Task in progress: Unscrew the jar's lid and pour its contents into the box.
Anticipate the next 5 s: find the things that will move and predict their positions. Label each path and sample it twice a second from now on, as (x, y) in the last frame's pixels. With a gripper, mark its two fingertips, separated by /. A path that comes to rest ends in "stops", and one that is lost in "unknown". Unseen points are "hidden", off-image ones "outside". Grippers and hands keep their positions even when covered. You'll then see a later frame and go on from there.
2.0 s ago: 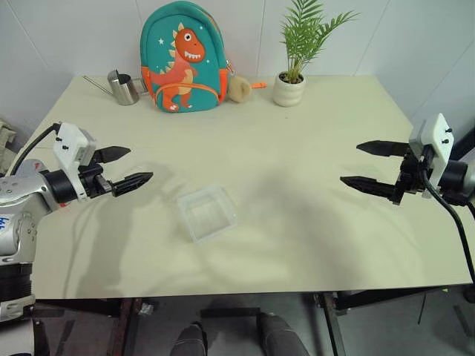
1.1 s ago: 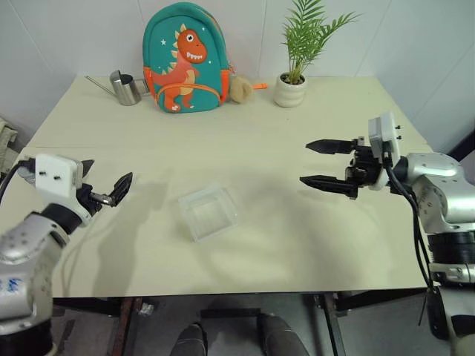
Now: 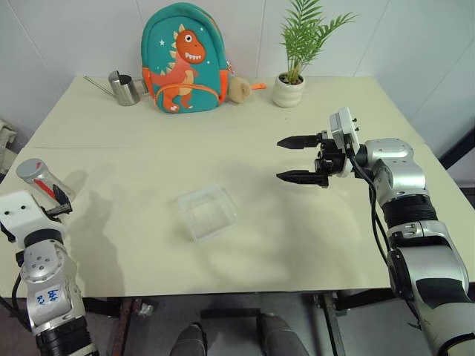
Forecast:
silver jar with red stripe: (49, 186) (49, 186) (49, 186) (50, 185) (72, 179) (163, 159) (213, 171) (226, 179) (228, 177) (228, 178) (225, 180)
gray lid with red arrow: (32, 169) (32, 169) (33, 168) (34, 167) (59, 161) (157, 140) (210, 149) (224, 156) stops
left gripper: (2, 200)/(53, 184) (13, 189)/(66, 176) (18, 184)/(63, 173) (24, 179)/(57, 171) (50, 170)/(77, 165) (150, 148)/(174, 152) (207, 153)/(225, 169) (222, 160)/(237, 179) (224, 159)/(239, 179) (224, 159)/(239, 179) (221, 160)/(234, 182)
right gripper: (277, 144)/(276, 175) (275, 145)/(274, 176) (275, 145)/(274, 176) (275, 145)/(273, 176) (276, 144)/(273, 176) (285, 138)/(272, 176) (275, 125)/(246, 157) (247, 126)/(212, 148) (237, 138)/(205, 161) (231, 140)/(207, 159) (225, 143)/(204, 162)

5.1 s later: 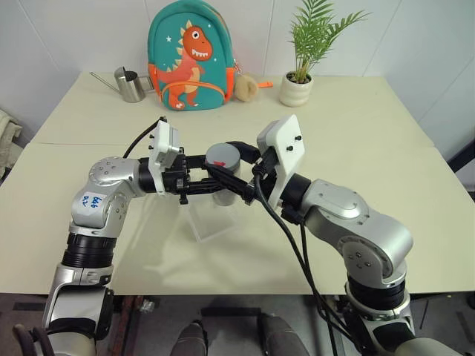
silver jar with red stripe: (224, 180) (223, 195) (220, 194) (216, 194) (218, 193) (219, 194) (220, 194) (219, 194) stops
gray lid with red arrow: (223, 156) (220, 172) (218, 171) (215, 171) (216, 171) (218, 171) (219, 171) (217, 170) stops
left gripper: (220, 160)/(232, 183) (219, 172)/(229, 200) (217, 171)/(228, 199) stops
right gripper: (224, 143)/(203, 163) (215, 156)/(204, 188) (212, 154)/(202, 185) (206, 141)/(191, 189) (197, 145)/(180, 192) (194, 140)/(179, 185) (200, 138)/(183, 180) (207, 137)/(189, 179) (211, 136)/(190, 176) (214, 134)/(191, 174) (200, 139)/(178, 176)

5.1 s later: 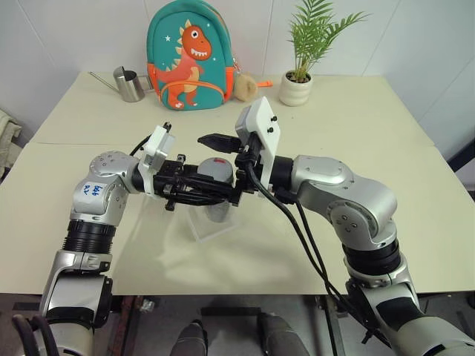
silver jar with red stripe: (217, 195) (218, 195) (219, 194) (219, 192) (220, 190) (222, 190) (226, 191) stops
gray lid with red arrow: (215, 171) (216, 171) (217, 170) (218, 168) (218, 167) (220, 167) (224, 168) stops
left gripper: (215, 173)/(226, 200) (215, 173)/(227, 199) (216, 172)/(228, 198) (216, 170)/(228, 196) (218, 168)/(229, 194) (220, 169)/(231, 195) (223, 169)/(235, 196) stops
right gripper: (197, 140)/(176, 177) (205, 142)/(186, 178) (219, 145)/(202, 183) (232, 146)/(214, 183) (246, 147)/(227, 183) (255, 146)/(236, 183) (232, 133)/(212, 173) (227, 138)/(208, 177) (223, 142)/(204, 180) (224, 143)/(207, 183) (222, 150)/(209, 183)

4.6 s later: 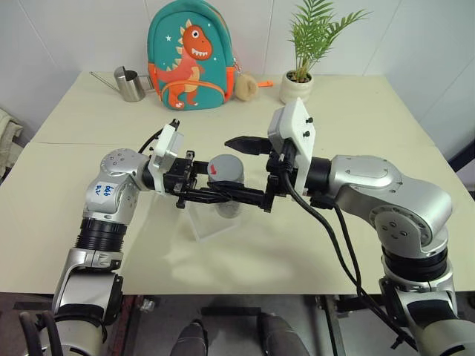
silver jar with red stripe: (227, 192) (227, 192) (227, 192) (227, 193) (208, 175) (181, 155) (179, 152) (194, 152) (209, 153) (224, 162) (210, 137)
gray lid with red arrow: (226, 168) (226, 168) (226, 168) (231, 148) (296, 135) (314, 196) (308, 210) (311, 210) stops
left gripper: (224, 170)/(236, 197) (224, 170)/(236, 197) (224, 170)/(236, 197) (225, 173)/(235, 200) (206, 158)/(219, 182) (177, 141)/(193, 160) (174, 138)/(191, 157) (198, 156)/(206, 148) (216, 164)/(221, 154) (228, 170)/(236, 172) (219, 147)/(220, 137)
right gripper: (224, 143)/(207, 183) (222, 151)/(209, 183) (222, 152)/(209, 183) (228, 130)/(215, 161) (296, 122)/(280, 143) (316, 188)/(300, 196) (318, 199)/(295, 209) (324, 200)/(310, 229) (331, 195)/(321, 230) (330, 190)/(318, 225) (328, 188)/(316, 222)

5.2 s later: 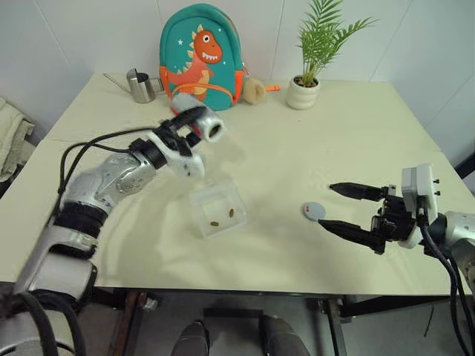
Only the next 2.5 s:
silver jar with red stripe: (197, 117) (169, 147) (172, 162) (169, 168) (168, 169) (163, 171)
left gripper: (210, 129)/(206, 108) (157, 138)/(180, 142) (163, 148)/(187, 157) (156, 152)/(189, 167) (153, 161)/(175, 181) (140, 174)/(157, 197)
right gripper: (329, 186)/(318, 220) (315, 178)/(307, 212) (315, 176)/(309, 211) (318, 169)/(313, 203) (323, 169)/(318, 203) (329, 168)/(325, 202)

